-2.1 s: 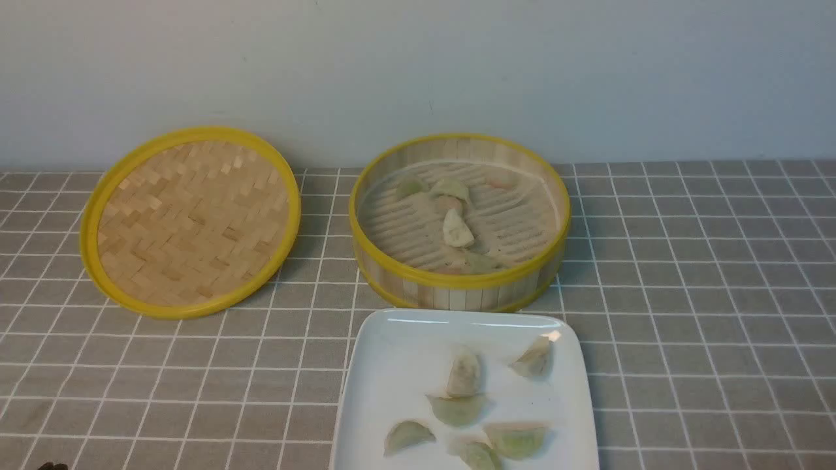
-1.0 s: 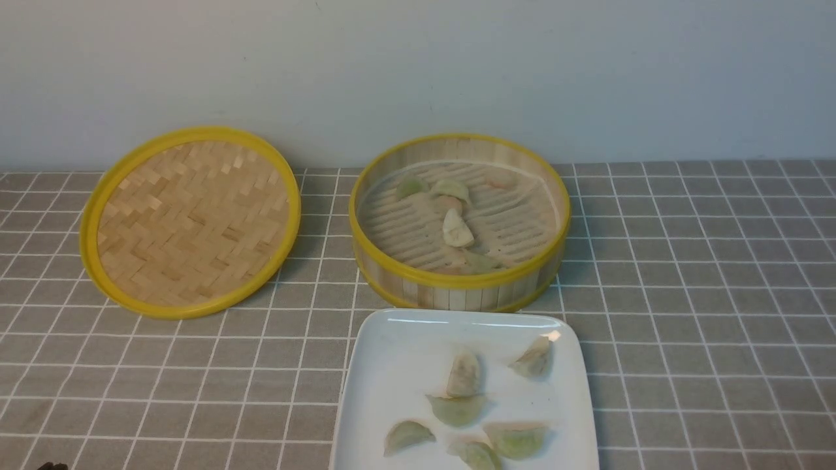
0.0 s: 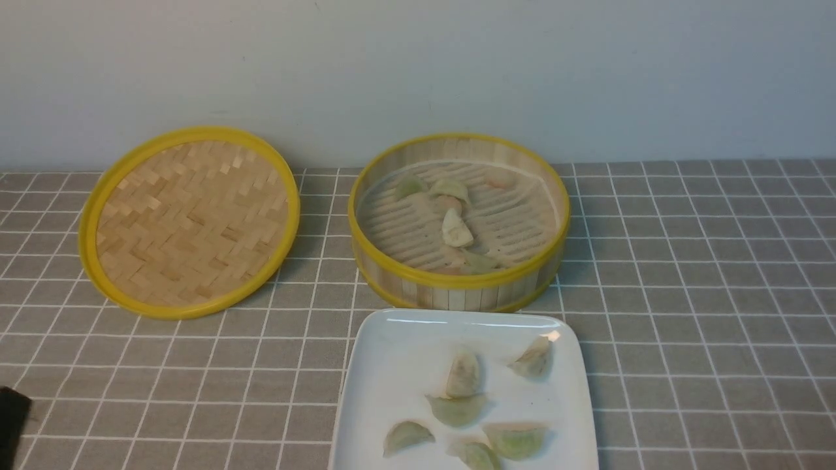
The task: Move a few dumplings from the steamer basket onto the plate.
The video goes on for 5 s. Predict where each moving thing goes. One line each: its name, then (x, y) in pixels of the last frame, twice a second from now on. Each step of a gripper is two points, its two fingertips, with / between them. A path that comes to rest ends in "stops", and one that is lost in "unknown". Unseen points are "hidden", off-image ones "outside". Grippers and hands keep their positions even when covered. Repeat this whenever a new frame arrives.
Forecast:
white dumpling: (457, 230) (457, 230) (457, 230) (457, 230) (457, 230) (458, 231) (458, 224) (440, 170) hidden hidden (376, 456)
robot's left gripper: (28, 403)/(28, 403) outside (324, 193)/(324, 193) (453, 178)/(453, 178) (463, 188)/(469, 190) (436, 220)/(479, 235) (470, 237)/(482, 241) (470, 132)/(485, 136) (313, 265)/(331, 274) (371, 385)/(386, 396) (370, 444)/(385, 455)
robot's right gripper: outside outside outside outside outside outside outside outside (681, 206)/(681, 206) (500, 193)/(506, 191) (478, 268)/(515, 251)

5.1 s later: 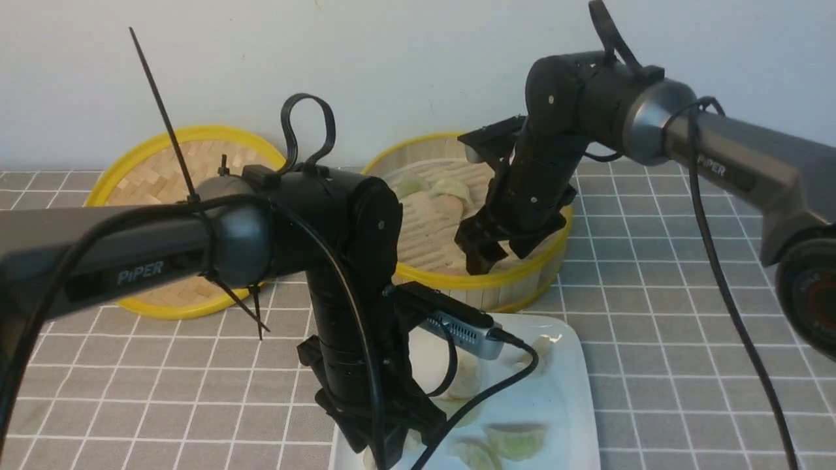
white dumpling: (376, 456) (395, 462) stops
green dumpling: hidden hidden (522, 270) (539, 343) (552, 415) stops
robot's left gripper: (368, 447)/(388, 461) (363, 405)/(394, 428) (267, 258)/(267, 258) (123, 330)/(123, 330) (153, 302)/(153, 302) (220, 189)/(220, 189) (266, 174)/(266, 174) (80, 248)/(80, 248) outside (53, 408)/(53, 408) outside
robot's right gripper: (477, 271)/(515, 253) (484, 271)/(497, 265) (496, 179)/(512, 174) (500, 383)/(525, 372) (519, 305)/(539, 297) outside outside outside stops

